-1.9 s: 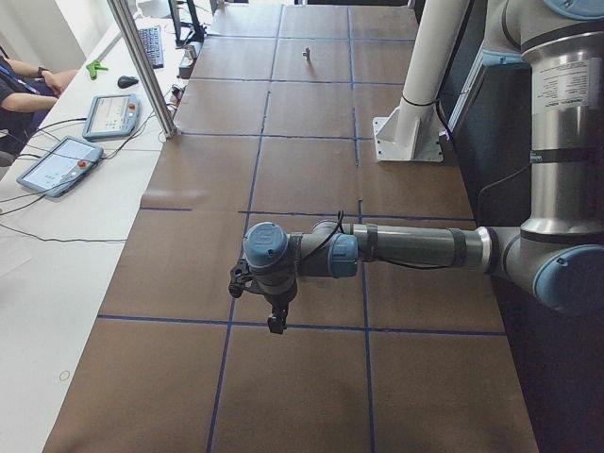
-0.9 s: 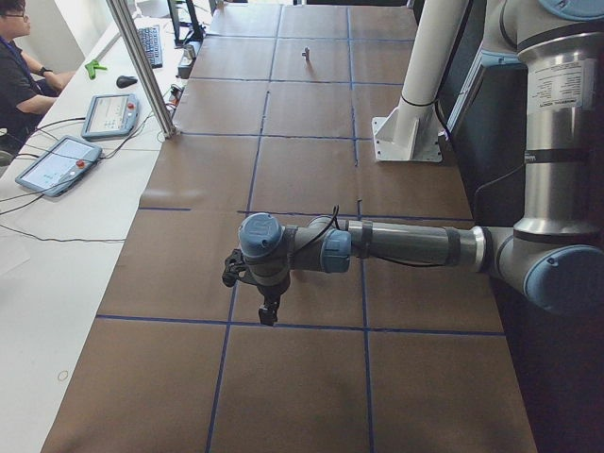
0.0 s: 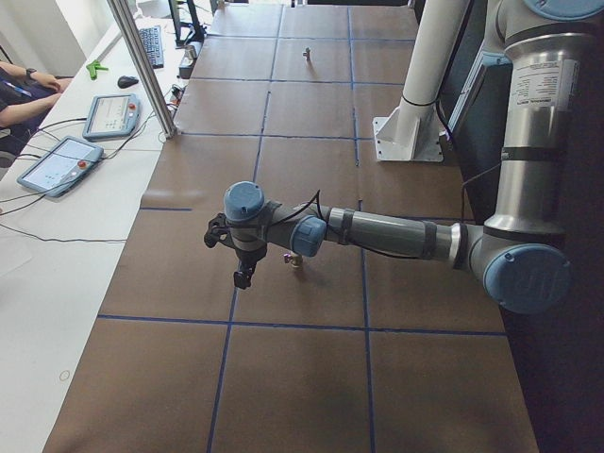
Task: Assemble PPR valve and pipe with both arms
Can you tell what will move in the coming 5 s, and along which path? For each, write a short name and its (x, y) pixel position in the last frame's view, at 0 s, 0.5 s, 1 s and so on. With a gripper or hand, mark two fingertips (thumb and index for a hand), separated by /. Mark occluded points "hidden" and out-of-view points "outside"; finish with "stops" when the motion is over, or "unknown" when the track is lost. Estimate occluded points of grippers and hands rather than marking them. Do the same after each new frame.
brass and white PPR valve: (295, 257) (295, 257) (295, 257) (295, 257) (295, 252) (294, 245) (293, 237) (294, 204) (295, 165) (298, 141) (300, 134)
hand on the left: (59, 93)/(65, 91) (59, 94)/(65, 92) (59, 95)/(64, 92) (62, 87)/(69, 84) (63, 82)/(68, 79) (60, 79)/(61, 76) (58, 76)/(55, 74) (59, 75)/(55, 73) (60, 73)/(57, 72) (61, 71)/(58, 70) (60, 69)/(56, 67)
hand on the right: (58, 83)/(62, 90) (56, 88)/(59, 95) (54, 93)/(55, 101) (58, 86)/(60, 92) outside outside outside outside outside outside outside
robot's left gripper: (248, 286)/(262, 259) (273, 275)/(277, 248) (286, 265)/(289, 240) (293, 265)/(296, 241) (295, 264)/(298, 241) (296, 258)/(298, 247) (294, 241)/(295, 231) (284, 205)/(285, 196) (290, 156)/(289, 149) (302, 124)/(299, 119) (306, 120)/(302, 115)

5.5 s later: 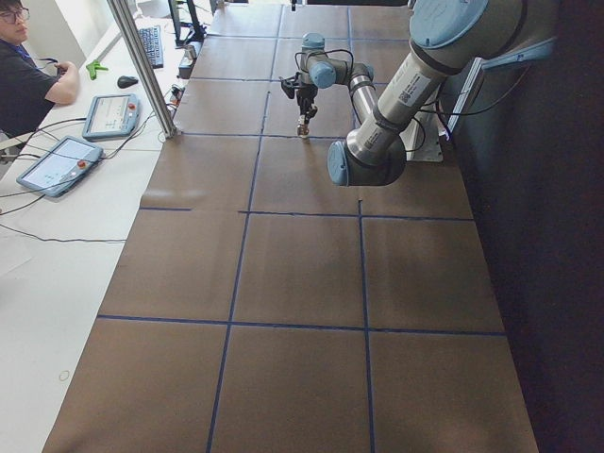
robot's left gripper: (306, 124)/(302, 119) (305, 125)/(302, 120) (306, 126)/(300, 112) (299, 136)/(297, 120) (274, 174)/(282, 157) (243, 247)/(258, 224) (245, 315)/(258, 283) (251, 322)/(263, 289) stops
robot's right gripper: (292, 14)/(291, 7) (292, 14)/(291, 7) (292, 14)/(290, 7) (290, 17)/(288, 10) (287, 18)/(284, 10) (283, 20)/(281, 13) (280, 25)/(279, 18) (290, 44)/(289, 37) (302, 53)/(301, 45) (306, 56)/(305, 48) (306, 57)/(305, 50)

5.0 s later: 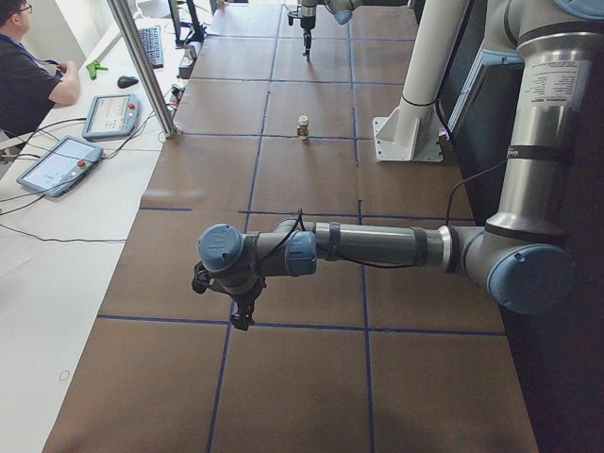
small metal pipe fitting: (307, 54) (302, 55) (298, 56) (293, 57) (284, 68) (289, 85) (303, 104) (306, 110) stops
robot's right gripper: (306, 57)/(305, 49) (306, 57)/(305, 54) (306, 56)/(305, 54) (289, 60)/(289, 57) (279, 72)/(280, 69) (284, 90)/(287, 88) (299, 105)/(303, 102) (304, 109)/(307, 106) stops

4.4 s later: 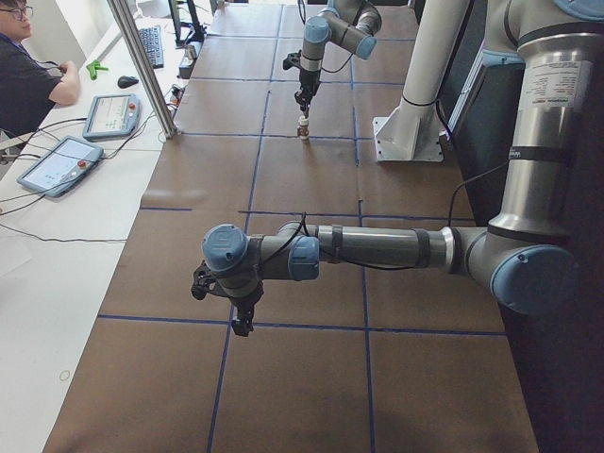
robot's right gripper: (302, 112)/(306, 109) (304, 114)/(308, 110) (303, 114)/(307, 111) (301, 112)/(305, 109) (301, 111)/(304, 108) (300, 112)/(304, 109) (301, 113)/(305, 110) (300, 115)/(304, 112) (300, 117)/(303, 114) (299, 118)/(305, 111) (285, 104)/(295, 93)

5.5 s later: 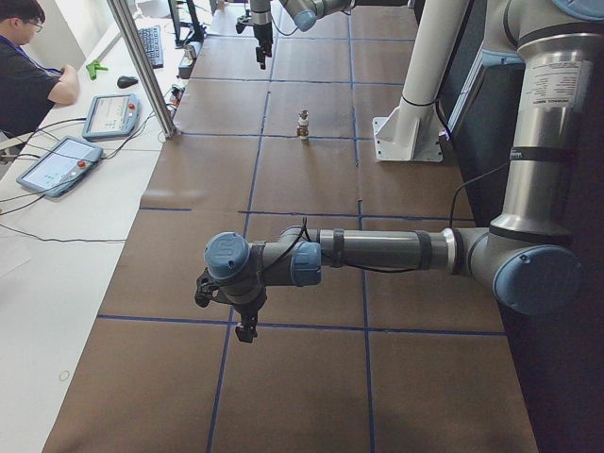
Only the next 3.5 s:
robot's left gripper: (255, 335)/(264, 301) (255, 338)/(264, 304) (256, 339)/(265, 306) (258, 339)/(267, 305) (258, 339)/(268, 305) (258, 338)/(268, 304) (260, 340)/(269, 306) (267, 343)/(276, 309)
robot's right gripper: (264, 72)/(270, 61) (264, 44)/(264, 34) (284, 26)/(282, 17) (300, 18)/(299, 10) stops

